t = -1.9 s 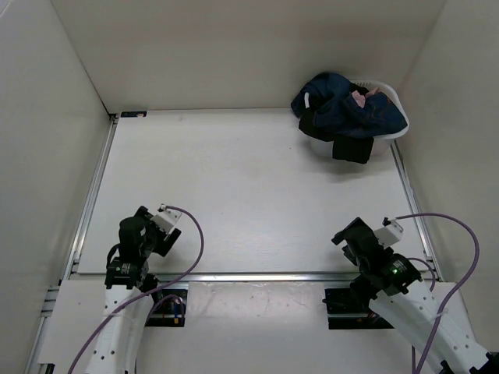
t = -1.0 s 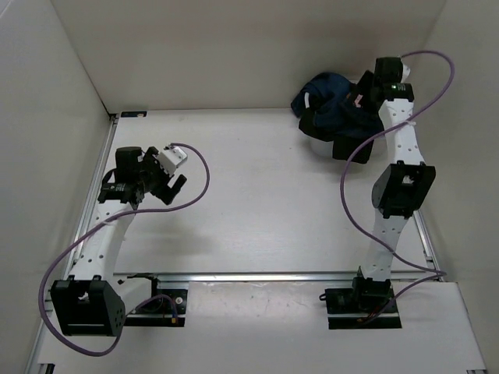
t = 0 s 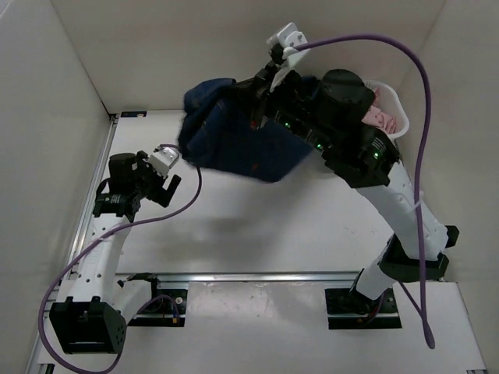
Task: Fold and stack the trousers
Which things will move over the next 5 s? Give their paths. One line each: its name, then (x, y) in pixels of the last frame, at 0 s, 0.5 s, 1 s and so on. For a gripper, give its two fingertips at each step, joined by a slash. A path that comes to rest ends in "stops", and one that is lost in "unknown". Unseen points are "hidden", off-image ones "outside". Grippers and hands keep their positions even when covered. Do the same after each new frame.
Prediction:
dark blue jeans: (243, 134) (255, 181) (259, 195) (259, 194) (258, 190) (268, 192) (276, 194) (245, 186) (242, 184) (244, 185) (283, 200)
robot's left gripper: (153, 174)/(174, 189) (128, 156)/(155, 168) (174, 205)/(189, 222) (194, 213)/(209, 220) (203, 212)/(203, 212) (218, 198)/(218, 198) (210, 172)/(210, 172) (226, 70)/(243, 86) (145, 133)/(168, 142) (174, 195)/(191, 201) (178, 183)/(196, 191)
robot's right gripper: (227, 84)/(227, 84) (277, 121)/(292, 122) (251, 197)/(275, 185) (233, 225)/(250, 212) (267, 210)/(267, 210) (335, 221)/(358, 240) (328, 213)/(352, 232) (314, 216)/(338, 231) (291, 213)/(315, 223) (289, 214)/(295, 217) (339, 200)/(339, 200)

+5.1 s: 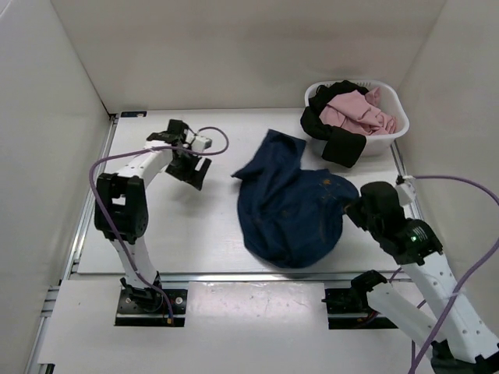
dark blue jeans: (293, 204) (296, 210) (289, 210) (246, 200) (235, 203) (232, 204) (234, 204) (250, 208) (256, 213) stops
robot's left gripper: (184, 180)/(202, 189) (243, 202)/(255, 214) (236, 201)/(236, 202) (159, 182)/(159, 182) (194, 172)/(208, 186) (116, 201)/(140, 203) (134, 207)/(137, 207) (177, 178)/(177, 178) (223, 225)/(224, 245) (156, 204)/(170, 224) (170, 207)/(181, 221)
robot's right gripper: (346, 204)/(346, 204) (345, 213)/(345, 213) (347, 212)/(347, 212) (324, 209)/(324, 209) (324, 207)/(324, 207) (326, 212)/(326, 212) (330, 216)/(330, 216) (336, 219)/(336, 219) (340, 226)/(340, 226) stops

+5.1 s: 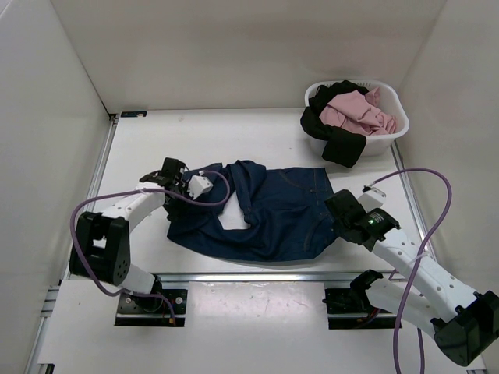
robot's left gripper: (178, 212)/(180, 215) (118, 193)/(118, 193) (102, 206)/(103, 206) (107, 172)/(124, 180) (94, 206)/(115, 204) (124, 196)/(124, 196) (197, 209)/(203, 215) (205, 175)/(215, 192) (182, 182)/(194, 191) (195, 198)/(200, 203) (155, 186)/(155, 186)
robot's right gripper: (341, 227)/(341, 227) (358, 222)/(358, 222) (376, 218)/(376, 218) (357, 219)/(357, 219) (354, 220)/(354, 220) (356, 225)/(356, 225) (357, 225)/(357, 225) (357, 230)/(357, 230) (355, 232)/(355, 232) (355, 233)/(355, 233) (362, 226)/(362, 226)

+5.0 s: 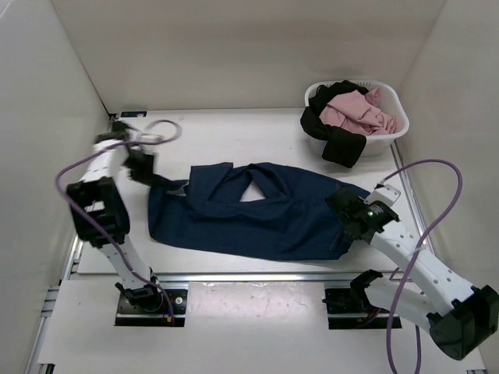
dark blue jeans: (260, 215) (261, 209) (272, 204) (271, 223) (268, 234) (265, 235) (265, 235) (265, 235) (265, 236) (264, 235) (261, 231)
robot's left gripper: (155, 186)/(155, 186) (107, 213)/(107, 213) (99, 218)/(99, 218) (107, 255)/(107, 255) (82, 274)/(93, 273) (55, 270)/(75, 270) (94, 252)/(109, 254) (145, 142)/(164, 151) (192, 175)/(204, 180) (189, 183)/(189, 183) (145, 193)/(145, 193)
robot's right gripper: (362, 225)/(362, 225) (375, 198)/(375, 198) (379, 232)/(379, 232) (384, 250)/(384, 250) (388, 250)/(391, 260) (393, 226)/(404, 246) (371, 230)/(382, 244) (380, 187)/(396, 203) (367, 191)/(380, 204) (375, 196)/(375, 196) (378, 202)/(378, 202)

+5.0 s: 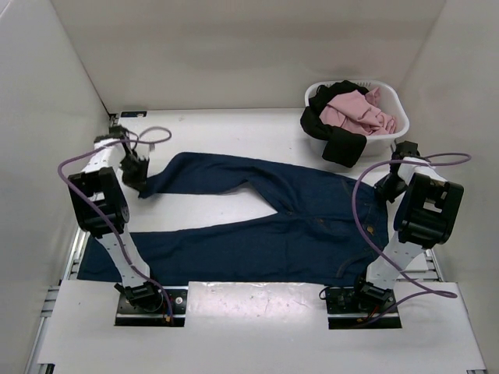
dark blue jeans: (261, 231) (259, 231) (257, 231) (256, 227) (256, 216) (246, 238) (245, 242) (243, 241) (246, 247) stops
robot's left gripper: (145, 193)/(145, 193) (115, 180)/(135, 181) (139, 195)/(146, 196) (132, 164)/(132, 164) (118, 151)/(118, 151) (100, 225)/(100, 225) (90, 227)/(90, 227) (77, 198)/(77, 198) (86, 251)/(86, 251) (81, 256)/(104, 270) (113, 248)/(125, 259)
robot's right gripper: (378, 202)/(378, 202) (379, 190)/(389, 200) (371, 183)/(383, 196) (379, 188)/(379, 188) (393, 161)/(393, 161) (387, 225)/(387, 225) (389, 228)/(389, 228) (383, 220)/(383, 220) (376, 252)/(376, 252) (381, 236)/(392, 257) (338, 225)/(343, 227)

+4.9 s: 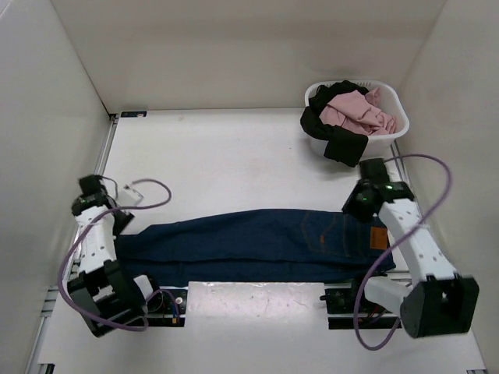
dark blue jeans: (248, 249) (249, 239) (255, 199) (257, 199) (257, 199) (257, 199) (257, 198) (261, 192) (263, 203) (259, 209) (251, 207)
robot's left gripper: (95, 228)/(110, 239) (121, 256)/(129, 264) (128, 197)/(143, 208) (84, 209)/(105, 218) (101, 215)/(115, 220) (113, 218)/(113, 219) (108, 202)/(108, 202) (101, 155)/(101, 155) (108, 232)/(108, 232) (100, 226)/(101, 226) (96, 179)/(96, 179)
robot's right gripper: (347, 213)/(355, 217) (338, 242)/(341, 243) (341, 194)/(346, 197) (357, 193)/(368, 202) (368, 201)/(378, 211) (369, 201)/(374, 207) (375, 201)/(375, 201) (392, 169)/(392, 169) (386, 207)/(386, 207) (390, 214)/(390, 214) (390, 200)/(390, 200)

